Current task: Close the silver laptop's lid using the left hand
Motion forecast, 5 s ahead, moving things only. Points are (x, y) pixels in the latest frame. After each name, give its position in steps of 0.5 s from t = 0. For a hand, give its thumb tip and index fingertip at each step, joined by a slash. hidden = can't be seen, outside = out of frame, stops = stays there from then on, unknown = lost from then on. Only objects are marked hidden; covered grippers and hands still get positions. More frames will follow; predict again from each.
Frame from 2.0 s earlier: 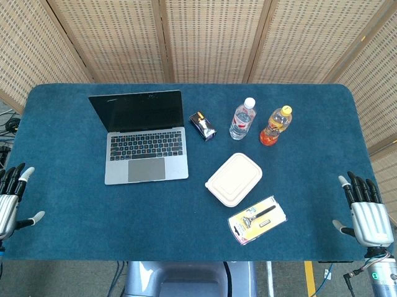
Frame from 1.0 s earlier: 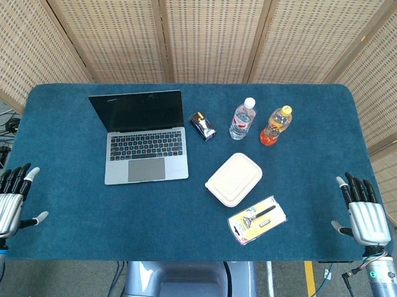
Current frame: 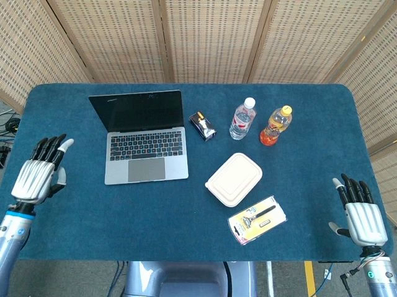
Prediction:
silver laptop: (143, 137) (143, 137) (143, 137) (143, 137) (143, 137) (143, 137) (143, 138) (143, 140) (143, 142) (143, 143) (143, 147)
left robot hand: (62, 168)/(73, 140) (85, 136)/(98, 109) (101, 118)/(113, 92) (112, 109)/(123, 85) (116, 107)/(126, 84) (118, 108)/(128, 89) (119, 110)/(128, 97) (115, 113)/(124, 102) (114, 114)/(124, 105) (113, 116)/(124, 109) (113, 120)/(124, 115)

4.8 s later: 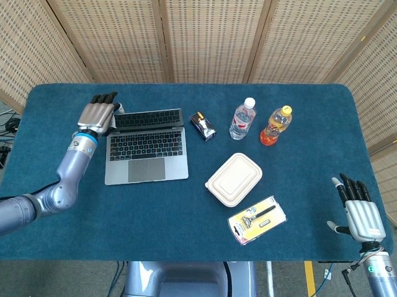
silver laptop: (143, 145) (143, 149) (144, 153) (145, 155) stops
left robot hand: (113, 118)/(123, 113) (113, 122)/(124, 119) (114, 129)/(126, 128) (116, 137)/(128, 136) (120, 145)/(131, 145) (124, 152)/(134, 153) (130, 160)/(139, 160) (136, 167)/(145, 168) (137, 171)/(146, 172) (136, 176)/(144, 171) (124, 173)/(131, 151)

